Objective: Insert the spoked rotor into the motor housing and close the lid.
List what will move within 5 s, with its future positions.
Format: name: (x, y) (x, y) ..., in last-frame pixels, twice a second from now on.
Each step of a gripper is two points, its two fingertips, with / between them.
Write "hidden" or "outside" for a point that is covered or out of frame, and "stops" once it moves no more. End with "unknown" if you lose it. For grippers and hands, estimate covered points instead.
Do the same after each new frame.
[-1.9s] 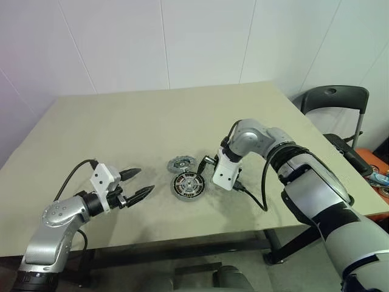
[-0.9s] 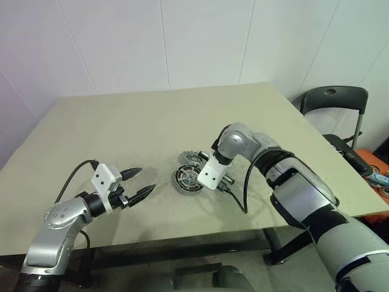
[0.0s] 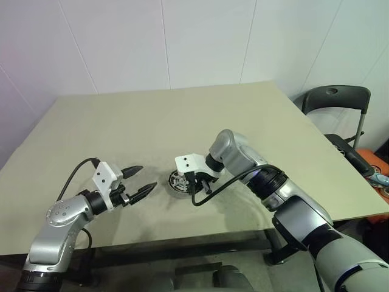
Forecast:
round gray motor housing: (183, 184) (181, 187) (179, 187) (179, 187) stops
round gray motor lid: (205, 171) (207, 178) (206, 178) (206, 177) (205, 176) (204, 175) (202, 174) (202, 173) (201, 172) (198, 169) (193, 165)
spoked rotor: (184, 181) (181, 185) (179, 185) (179, 185) stops
left gripper: (143, 167)/(157, 182) (147, 166)/(160, 182) (148, 166)/(161, 182) (147, 166)/(161, 182) (146, 167)/(160, 184) (145, 169)/(158, 185) (142, 168)/(154, 185) (142, 168)/(154, 185) (142, 167)/(155, 184) (141, 166)/(154, 183) (137, 162)/(150, 179)
right gripper: (191, 173)/(200, 186) (188, 178)/(193, 190) (189, 176)/(193, 186) (191, 171)/(195, 175) (201, 174)/(208, 179) (210, 178)/(220, 186) (199, 178)/(211, 187) (199, 173)/(210, 186) (200, 167)/(210, 182) (197, 162)/(207, 178) (190, 157)/(200, 173)

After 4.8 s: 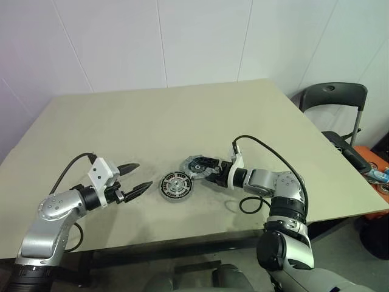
round gray motor lid: (196, 167) (190, 162) (179, 183) (177, 189) (179, 189) (181, 188) (180, 187) (180, 185) stops
left gripper: (140, 164)/(153, 181) (132, 160)/(145, 177) (128, 158)/(142, 174) (132, 159)/(146, 175) (135, 164)/(149, 180) stops
right gripper: (192, 160)/(202, 176) (188, 152)/(196, 168) (179, 161)/(187, 171) (176, 178)/(185, 165) (175, 194)/(179, 170) (175, 198)/(178, 173) (173, 197)/(176, 173) (172, 193)/(176, 171) (171, 189)/(176, 169) stops

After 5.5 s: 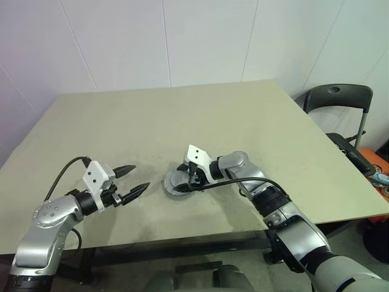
left gripper: (136, 166)/(150, 182) (136, 165)/(150, 182) (136, 166)/(150, 182) (146, 169)/(155, 180) (158, 172)/(162, 177) (167, 180)/(168, 181) (166, 185)/(167, 187) (168, 184)/(169, 186) (170, 183)/(171, 185) (170, 184)/(172, 185) (167, 185)/(168, 187)
right gripper: (173, 189)/(176, 169) (173, 189)/(176, 169) (174, 189)/(176, 170) (174, 190)/(176, 170) (174, 190)/(177, 170) (174, 190)/(177, 170) (176, 189)/(179, 169) (184, 180)/(189, 164) (191, 171)/(199, 158) (193, 171)/(203, 171) (191, 174)/(201, 182)

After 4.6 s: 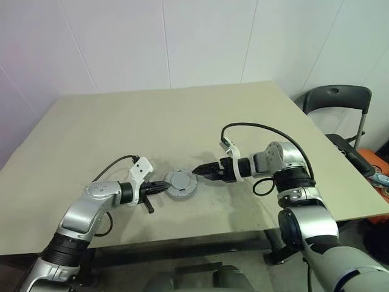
round gray motor housing: (181, 185) (180, 186) (177, 186) (175, 184) (173, 182) (173, 176) (178, 161) (173, 153) (166, 151) (163, 155) (160, 159)
round gray motor lid: (181, 182) (180, 183) (177, 183) (175, 182) (172, 180) (173, 174) (177, 160) (172, 152) (166, 150) (163, 153) (159, 158)
left gripper: (170, 184)/(171, 186) (167, 186)/(168, 188) (167, 187)/(168, 189) (158, 179)/(159, 181) (149, 169)/(149, 172) (136, 169)/(134, 172) (138, 170)/(140, 178) (142, 163)/(147, 174) (146, 155)/(152, 167) (151, 154)/(153, 168) (154, 155)/(153, 170)
right gripper: (192, 172)/(202, 176) (190, 175)/(201, 184) (181, 179)/(192, 189) (181, 180)/(190, 187) (182, 179)/(188, 184) (184, 173)/(188, 178) (188, 160)/(193, 164) (185, 153)/(190, 158) (180, 150)/(185, 156) (178, 154)/(183, 160) (175, 157)/(181, 163)

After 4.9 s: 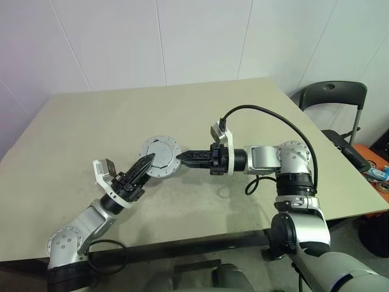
round gray motor housing: (160, 158) (156, 166) (136, 157) (115, 151) (107, 157) (99, 164) (104, 171) stops
round gray motor lid: (160, 156) (156, 165) (136, 155) (114, 150) (106, 155) (98, 161) (103, 169) stops
left gripper: (155, 153)/(154, 169) (151, 161)/(150, 175) (130, 152)/(131, 167) (110, 147)/(112, 162) (102, 152)/(104, 164) (95, 157)/(97, 167) (98, 159)/(103, 175) (114, 169)/(117, 186) (144, 157)/(144, 167) (131, 149)/(154, 158) (122, 146)/(143, 157)
right gripper: (176, 157)/(181, 162) (173, 159)/(179, 164) (180, 166)/(186, 165) (182, 173)/(189, 157) (183, 178)/(187, 157) (185, 183)/(186, 158) (185, 183)/(187, 158) (186, 184)/(187, 159) (196, 171)/(202, 150) (207, 169)/(214, 149) (211, 171)/(220, 153)

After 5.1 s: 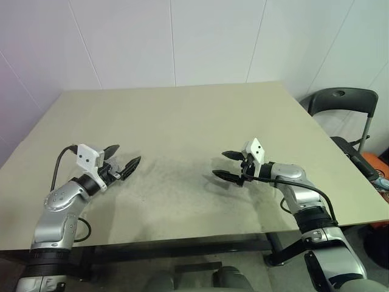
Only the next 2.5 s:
left gripper: (120, 145)/(141, 156) (122, 154)/(142, 164) (122, 150)/(142, 161) stops
right gripper: (212, 172)/(221, 153) (209, 173)/(218, 155) (208, 172)/(217, 154) (207, 171)/(217, 153) (205, 170)/(215, 152) (204, 169)/(213, 151)

